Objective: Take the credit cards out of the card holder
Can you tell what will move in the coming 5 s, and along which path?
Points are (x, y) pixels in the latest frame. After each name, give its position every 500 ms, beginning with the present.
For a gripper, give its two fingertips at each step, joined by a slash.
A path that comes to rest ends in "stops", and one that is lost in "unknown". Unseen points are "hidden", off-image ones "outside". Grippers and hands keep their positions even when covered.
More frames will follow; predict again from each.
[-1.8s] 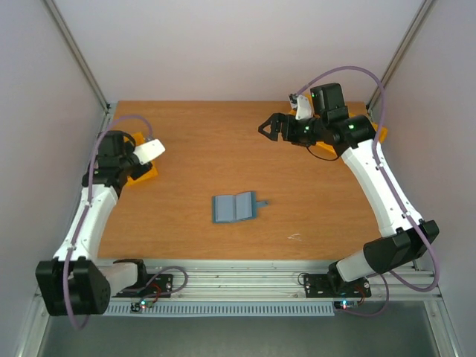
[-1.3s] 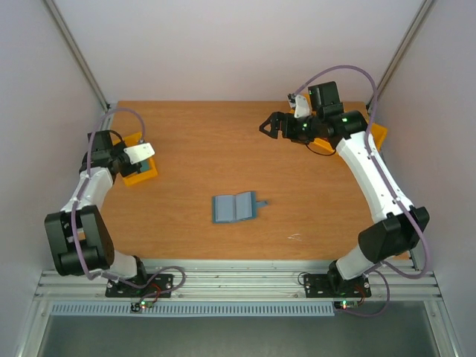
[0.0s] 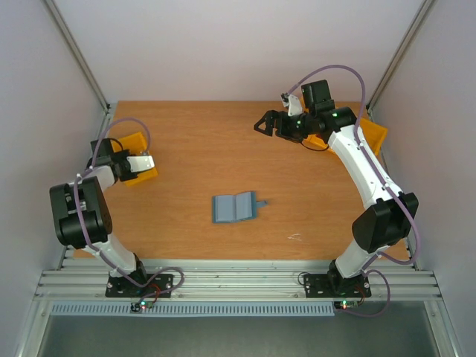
blue card holder: (235, 208) (235, 208) (235, 208) (235, 208) (235, 208) (234, 208) (230, 207) (224, 190) (209, 145) (195, 131) (192, 134)
robot's left gripper: (138, 159)/(139, 162) (135, 153)/(139, 164) (129, 125)/(143, 136) (184, 168)/(195, 171) (196, 191)/(207, 189) (207, 203)/(217, 199) (220, 202)/(226, 201) (221, 197)/(222, 197) (195, 141)/(197, 142) (184, 127)/(186, 128) (184, 131)/(185, 131)
robot's right gripper: (255, 133)/(274, 127) (255, 134)/(274, 128) (248, 155)/(267, 148) (230, 198)/(248, 187) (231, 209)/(251, 197) (230, 210)/(249, 205) (233, 206)/(241, 206) (230, 199)/(239, 198) (233, 137)/(245, 121) (202, 148)/(213, 126) (187, 147)/(198, 130)

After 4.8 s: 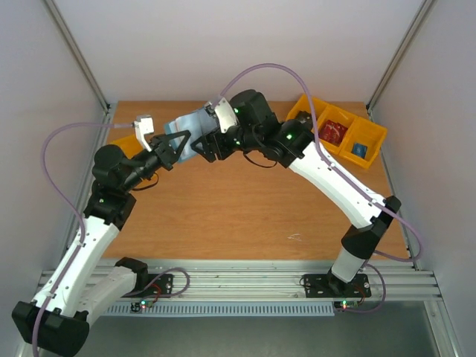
blue card holder: (193, 133) (190, 135) (195, 137) (197, 135) (200, 135) (206, 135) (206, 134) (200, 134) stops
robot's left gripper: (187, 131)/(188, 131) (184, 132)/(185, 132) (186, 133)/(190, 136) (188, 135)/(193, 139) (188, 136)/(193, 142) (186, 142)/(190, 147) (189, 145)/(190, 145) (187, 143)/(188, 144) stops
robot's right gripper: (193, 152)/(206, 132) (191, 143)/(195, 137) (199, 142)/(199, 142) (204, 140)/(204, 140) (208, 140)/(208, 140) (213, 141)/(213, 141) (213, 140)/(213, 140) (207, 149)/(213, 133) (198, 152)/(210, 126) (197, 146)/(212, 121) (217, 136)/(224, 126)

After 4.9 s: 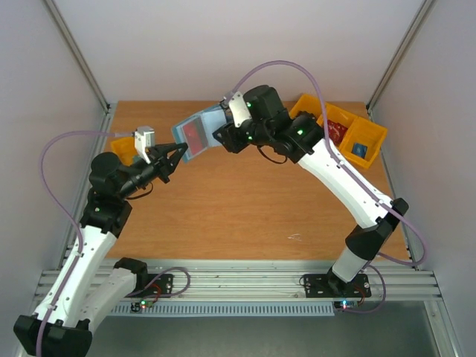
blue card holder: (201, 133) (205, 135) (199, 134) (198, 135) (198, 135) (200, 135) (204, 137) (207, 138) (211, 141) (213, 137) (222, 135)
red VIP credit card: (195, 137) (198, 138) (194, 137) (197, 136) (198, 135) (203, 135) (212, 135) (221, 135) (226, 137) (229, 135) (233, 134)
robot's left gripper: (184, 143)/(185, 144) (186, 145)/(187, 146) (184, 143)/(184, 144) (186, 144)/(187, 144) (186, 144)/(187, 144) (186, 144)/(187, 144) (183, 145)/(183, 145) (187, 148)/(187, 149) (190, 151)/(190, 152) (171, 139)/(181, 142) (179, 143)/(187, 148)
robot's right gripper: (214, 137)/(223, 125) (222, 136)/(228, 126) (205, 148)/(215, 127) (192, 158)/(203, 132) (195, 154)/(205, 132) (198, 149)/(207, 133) (218, 141)/(231, 123) (239, 145)/(249, 120) (230, 139)/(231, 126) (232, 133)/(232, 132) (232, 134)/(232, 134)

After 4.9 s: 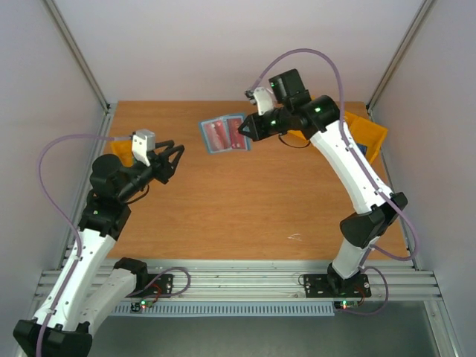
blue card holder: (225, 134) (196, 144) (189, 146) (191, 146) (193, 148) (193, 149) (193, 149) (193, 148) (193, 148) (193, 148) (200, 145)
red VIP credit card: (237, 133) (208, 145) (200, 147) stops
robot's left gripper: (173, 142)/(182, 146) (191, 146)/(194, 149) (193, 149)/(193, 149) stops
robot's right gripper: (238, 131)/(238, 131) (206, 145)/(206, 145) (202, 144)/(202, 143) (208, 157)/(208, 147) (213, 153)/(213, 153) (214, 154)/(214, 153) (215, 153)/(215, 153) (220, 150)/(220, 149) (219, 152)/(218, 146) (216, 151)/(216, 151) (231, 144)/(231, 144)

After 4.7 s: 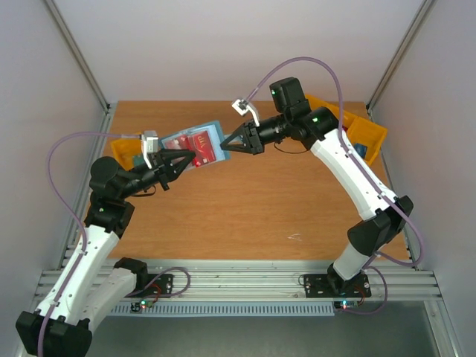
blue card holder: (196, 146) (203, 144) (205, 144) (198, 146) (197, 147) (198, 148) (200, 147) (202, 145) (201, 145) (214, 140) (229, 136)
red VIP credit card: (202, 149) (202, 149) (203, 149) (205, 150) (206, 150) (207, 150) (210, 150) (212, 149) (211, 146) (205, 145) (198, 145)
robot's left gripper: (193, 152)/(193, 152) (193, 151)/(193, 151) (194, 151)/(194, 151) (197, 153)/(197, 153) (197, 152)/(197, 152) (197, 152)/(197, 152) (195, 152)/(196, 153) (201, 154)/(203, 158) (203, 156)/(203, 156) (197, 153)/(197, 153) (191, 155)/(191, 155)
robot's right gripper: (222, 146)/(222, 146) (234, 145)/(234, 145) (231, 146)/(231, 146) (217, 154)/(217, 144) (211, 152)/(211, 152) (212, 152)/(212, 152) (216, 152)/(216, 152) (216, 152)/(216, 151) (217, 153)/(216, 150) (223, 147)/(223, 147) (242, 141)/(242, 141)

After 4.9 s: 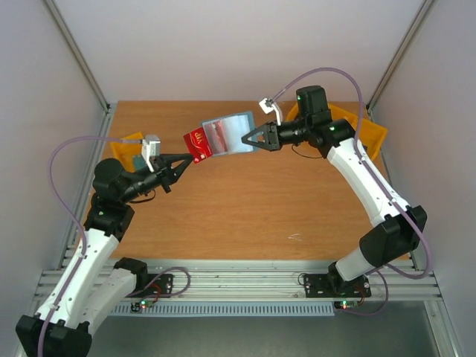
blue card holder: (230, 134) (225, 158) (225, 179) stops
red VIP credit card: (198, 145) (197, 145) (196, 145) (198, 146) (201, 150) (203, 150) (209, 144) (255, 142) (282, 156) (304, 153) (325, 135)
robot's left gripper: (191, 155)/(191, 155) (190, 155)/(190, 155) (190, 155)/(190, 155) (191, 156)/(191, 156) (194, 160)/(194, 160) (194, 161)/(194, 161) (186, 149)/(199, 165) (179, 154)/(197, 166) stops
robot's right gripper: (242, 141)/(242, 140) (230, 161)/(230, 161) (236, 184)/(241, 186) (269, 161)/(280, 162) (220, 151)/(220, 137) (210, 155)/(209, 154) (214, 149)/(214, 149) (258, 140)/(258, 140) (284, 157)/(284, 157) (306, 155)/(306, 155) (326, 134)/(326, 134)

